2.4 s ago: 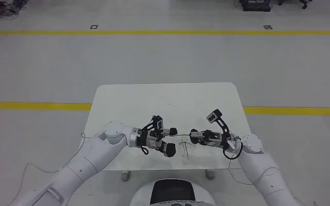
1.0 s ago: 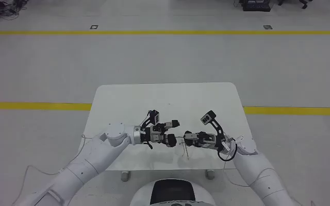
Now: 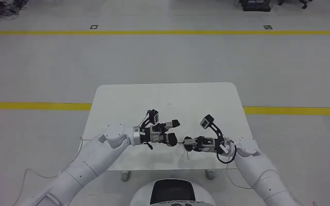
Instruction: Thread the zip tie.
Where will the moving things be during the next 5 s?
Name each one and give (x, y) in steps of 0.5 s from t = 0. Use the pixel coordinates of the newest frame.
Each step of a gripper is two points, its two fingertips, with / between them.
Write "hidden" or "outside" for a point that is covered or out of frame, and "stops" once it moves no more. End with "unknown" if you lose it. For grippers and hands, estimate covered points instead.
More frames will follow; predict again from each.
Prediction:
black zip tie: (176, 143) (176, 143) (176, 143) (176, 143) (176, 142) (176, 142) (173, 139) (168, 135) (162, 130) stops
robot's left gripper: (175, 140)/(177, 122) (178, 141)/(181, 128) (181, 143)/(183, 134) (182, 143)/(183, 138) (183, 141)/(183, 140) (183, 141)/(183, 141) (180, 137)/(180, 137) (176, 134)/(176, 134) (170, 128)/(170, 128) stops
robot's right gripper: (183, 142)/(183, 142) (182, 142)/(182, 142) (183, 142)/(183, 142) (183, 141)/(182, 142) (183, 141)/(183, 141) (183, 141)/(183, 141) (192, 130)/(185, 141) (194, 129)/(185, 142) (194, 129)/(185, 142) (185, 134)/(192, 143) (179, 140)/(192, 144)

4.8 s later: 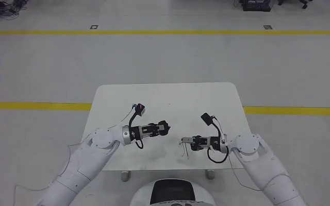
robot's right gripper: (182, 139)/(191, 145) (175, 142)/(194, 144) (174, 144)/(195, 143) (175, 149)/(198, 144) (174, 149)/(198, 144) (171, 151)/(194, 145) (173, 152)/(192, 147) (178, 150)/(197, 146) (183, 152)/(196, 147) (184, 152)/(194, 148) (186, 152)/(191, 150)

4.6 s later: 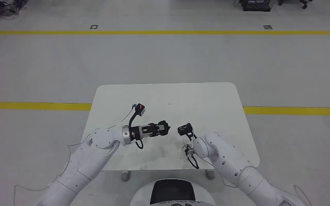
black zip tie: (187, 150) (187, 150) (187, 150) (187, 150) (186, 150) (186, 150) (187, 149) (190, 145) (193, 140) (195, 128) (193, 121)
robot's right gripper: (184, 152)/(194, 148) (186, 152)/(191, 150) (188, 152)/(191, 150) (188, 152)/(192, 150) (188, 152)/(192, 151) (190, 151)/(190, 151) (190, 149)/(190, 149) (191, 142)/(191, 142) (192, 138)/(192, 138) (197, 126)/(197, 126) (193, 121)/(193, 121)

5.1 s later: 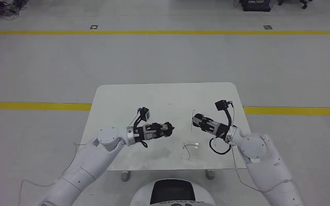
black zip tie: (192, 120) (189, 117) (185, 115) (184, 115) (182, 116) (180, 117) (179, 120) (177, 121) (177, 123) stops
robot's right gripper: (191, 118)/(192, 118) (187, 114)/(187, 114) (184, 113)/(184, 113) (180, 116)/(180, 116) (182, 112)/(182, 112) (179, 117)/(180, 117) (178, 119)/(178, 119) (177, 120)/(178, 120) (176, 122)/(176, 121) stops

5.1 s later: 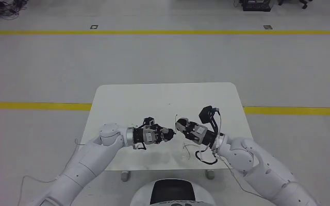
black zip tie: (167, 134) (167, 134) (167, 134) (167, 134) (167, 133) (167, 131) (168, 129) (169, 127) (171, 126) stops
black zip tie: (175, 125) (175, 128) (176, 129) (176, 131) (177, 128) (176, 126) (176, 123) (177, 121) (178, 120) stops
robot's left gripper: (174, 133)/(174, 132) (174, 133)/(174, 132) (174, 133)/(174, 132) (174, 133)/(174, 132) (174, 133)/(174, 132) (173, 129)/(173, 129) (175, 125)/(175, 124) (175, 123)/(175, 122) (177, 122)/(177, 121) stops
robot's right gripper: (175, 124)/(175, 123) (175, 126)/(175, 126) (177, 127)/(177, 127) (176, 130)/(176, 129) (179, 132)/(188, 123) (182, 131)/(190, 124) (197, 119)/(188, 128) (202, 118)/(188, 131) (208, 119)/(185, 137) (204, 119)/(182, 137) (202, 121)/(181, 135)

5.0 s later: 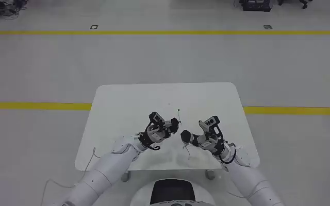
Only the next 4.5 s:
robot's right gripper: (202, 121)/(181, 135) (192, 121)/(178, 131) (189, 121)/(178, 128) (188, 120)/(178, 126) (186, 121)/(178, 126) (184, 122)/(179, 125) (184, 121)/(179, 124) (182, 122)/(179, 123) (181, 123)/(181, 123) (183, 122)/(183, 122)

